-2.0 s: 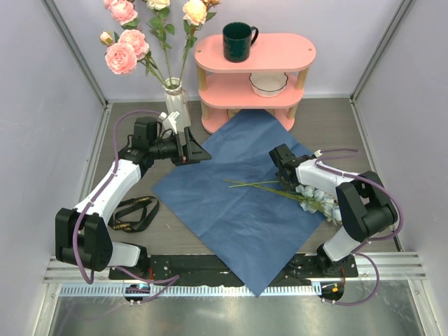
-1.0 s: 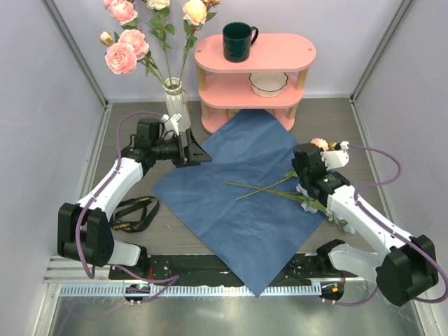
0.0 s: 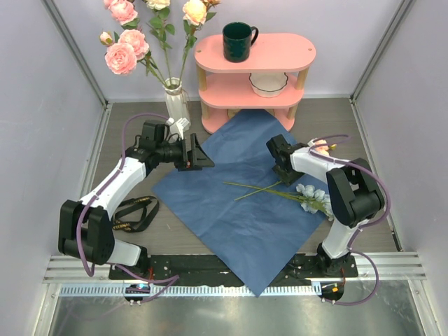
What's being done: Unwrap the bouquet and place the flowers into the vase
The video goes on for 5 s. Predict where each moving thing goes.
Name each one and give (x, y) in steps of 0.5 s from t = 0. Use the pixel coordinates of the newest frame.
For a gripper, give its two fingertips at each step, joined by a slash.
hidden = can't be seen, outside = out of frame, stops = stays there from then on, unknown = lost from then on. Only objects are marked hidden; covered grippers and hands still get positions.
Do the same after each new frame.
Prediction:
peach rose stem: (293, 170) (301, 151) (274, 127) (238, 128) (229, 140) (226, 132) (198, 95) (182, 51) (181, 45) (182, 47) (183, 54)
robot's left gripper: (202, 168)/(214, 164) (202, 169)/(214, 165) (205, 166)/(215, 163) (224, 158)/(224, 166) (231, 141)/(231, 148) (234, 135)/(234, 137) (206, 97)/(207, 98) (173, 32)/(174, 32) (166, 17)/(167, 17) (166, 23)/(167, 23) (155, 46)/(182, 43)
robot's right gripper: (281, 176)/(287, 184) (293, 165)/(294, 166) (277, 151)/(277, 152) (240, 161)/(240, 160) (236, 171)/(236, 171) (235, 174)/(236, 169) (256, 146)/(274, 141) (264, 146)/(282, 142) (264, 146)/(283, 142) (263, 149)/(282, 145) (263, 150)/(281, 147)

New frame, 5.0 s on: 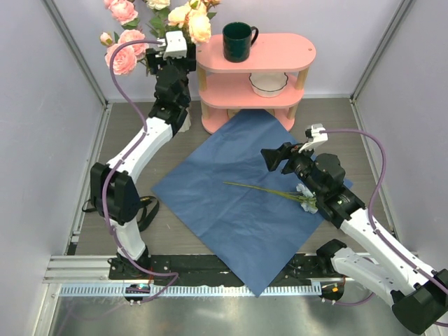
peach rose stem: (183, 54) (187, 61) (205, 67) (208, 71) stops
pale blue flower stem: (302, 201) (302, 201) (302, 201) (302, 201) (302, 201) (302, 201) (303, 195) (306, 176) (298, 141) (252, 142) (257, 139)
robot's left gripper: (156, 50)/(183, 47) (151, 71)/(180, 63) (160, 107)/(186, 101) (163, 136)/(187, 136) (180, 155)/(201, 160) (185, 163)/(204, 169) (185, 163)/(203, 167) (183, 163)/(201, 167) (199, 161)/(211, 162) (226, 158)/(228, 163) (239, 160)/(241, 166)
robot's right gripper: (263, 150)/(281, 147) (255, 154)/(272, 153) (261, 154)/(277, 161) (268, 173)/(279, 186) (284, 186)/(289, 198) (287, 192)/(291, 203) (288, 193)/(291, 199) (292, 185)/(292, 185) (282, 153)/(283, 153) (247, 167)/(247, 167) (248, 161)/(248, 161)

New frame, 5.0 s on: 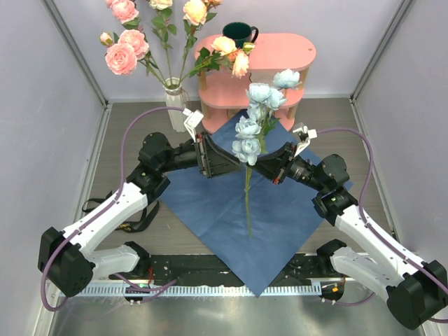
pale blue flower stem: (257, 139) (255, 139) (254, 140) (250, 139) (199, 72) (168, 31) (162, 30) (162, 37) (164, 45) (166, 51) (170, 55)
robot's left gripper: (239, 160)/(241, 166) (241, 165)/(242, 167) (247, 173)/(248, 174) (247, 172)/(247, 172) (198, 112)/(198, 112) (165, 38)/(165, 38) (157, 29)/(158, 29) (157, 36)/(158, 36) (159, 44)/(160, 44) (158, 59)/(169, 56) (157, 74)/(179, 66)
robot's right gripper: (248, 161)/(248, 161) (247, 159)/(247, 159) (244, 163)/(244, 162) (243, 166)/(245, 158) (263, 148)/(282, 144) (265, 152)/(284, 149) (265, 154)/(285, 151) (264, 154)/(284, 151) (265, 154)/(285, 151) (266, 154)/(285, 151) (264, 156)/(283, 154)

